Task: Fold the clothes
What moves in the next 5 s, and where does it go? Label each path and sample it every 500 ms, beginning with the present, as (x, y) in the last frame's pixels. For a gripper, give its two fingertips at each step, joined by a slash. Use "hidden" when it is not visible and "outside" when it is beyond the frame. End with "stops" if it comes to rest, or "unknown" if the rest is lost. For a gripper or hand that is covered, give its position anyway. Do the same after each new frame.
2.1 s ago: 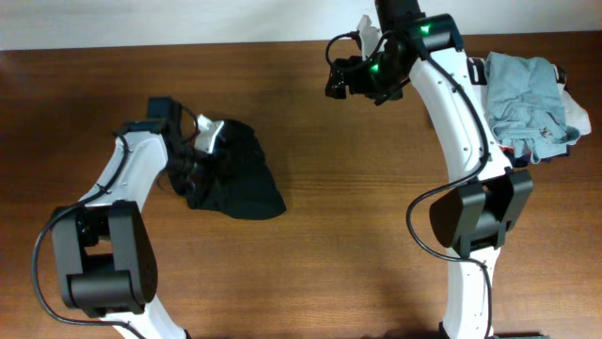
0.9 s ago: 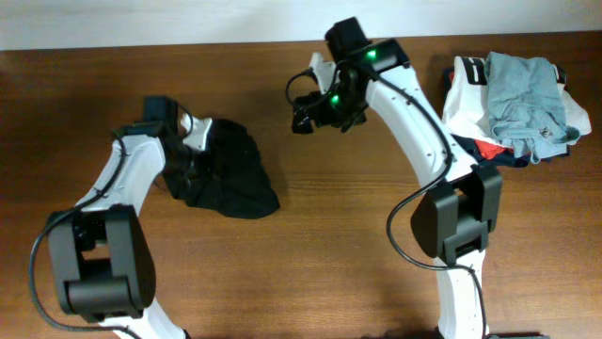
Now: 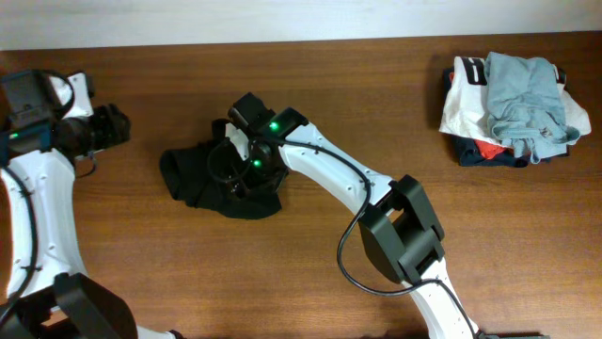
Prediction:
black garment: (223, 174) (225, 173) (245, 172) (245, 172) (245, 172) (244, 180) (260, 173) (289, 154) (319, 136) (325, 132) (322, 130)
robot's left gripper: (101, 133)/(126, 123) (98, 134)/(124, 123) (98, 134)/(124, 124) (80, 130)/(105, 118) (57, 140)/(82, 125) (58, 141)/(83, 126) (58, 141)/(83, 126) (59, 143)/(84, 128) (63, 146)/(87, 130) (72, 150)/(95, 135) (72, 150)/(95, 135)
robot's right gripper: (228, 196)/(256, 183) (239, 206)/(267, 196) (297, 151)/(325, 138) (279, 151)/(312, 146) (213, 187)/(248, 189) (206, 200)/(236, 191) (288, 184)/(314, 174) (319, 139)/(355, 133) (317, 129)/(353, 149) (301, 147)/(333, 168) (307, 155)/(322, 164)

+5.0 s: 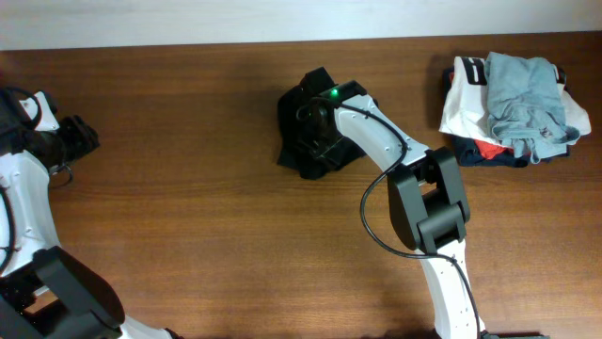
black garment: (322, 130) (360, 114) (404, 93) (463, 62) (522, 30) (515, 68) (519, 93) (524, 101) (524, 104) stops
robot's left gripper: (72, 150)/(95, 135) (73, 151)/(96, 136) (74, 151)/(96, 136) (81, 158)/(103, 143) (84, 161)/(106, 145) (85, 163)/(107, 147) (86, 164)/(108, 148) (86, 164)/(108, 148) (83, 166)/(111, 146) (83, 166)/(111, 146) (79, 169)/(115, 143)
robot's right gripper: (307, 155)/(322, 164) (355, 159)/(357, 159) (418, 83)/(421, 82) (489, 25)/(493, 25) (542, 35)/(547, 36) (524, 77)/(528, 78) (535, 109)/(569, 127) (545, 58)/(584, 69) (531, 74)/(544, 77) (526, 115)/(536, 120) (531, 77)/(563, 91)

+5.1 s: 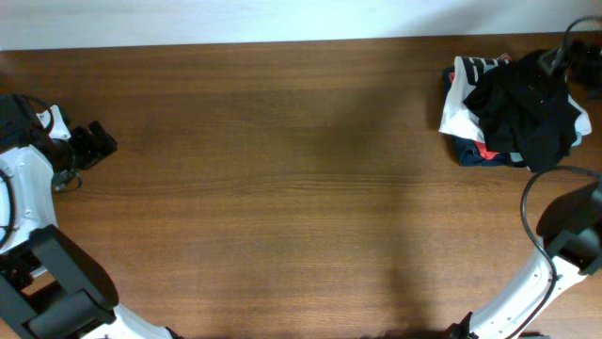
robot's right gripper: (540, 59)/(576, 74) (480, 39)/(520, 46) (324, 88)/(359, 75) (299, 113)/(336, 91) (287, 72)/(335, 31) (340, 105)/(397, 67) (380, 204)/(426, 182) (385, 224)/(429, 206) stops

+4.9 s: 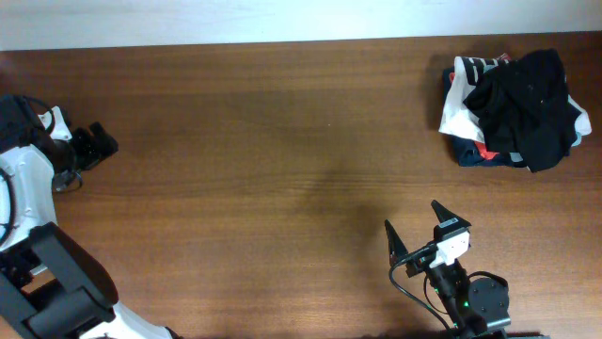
robot's left gripper: (80, 170)/(116, 144) (92, 110)/(136, 92) (101, 112)/(157, 101) (128, 191)/(179, 182) (135, 212)/(185, 204) (136, 218)/(186, 210) stops

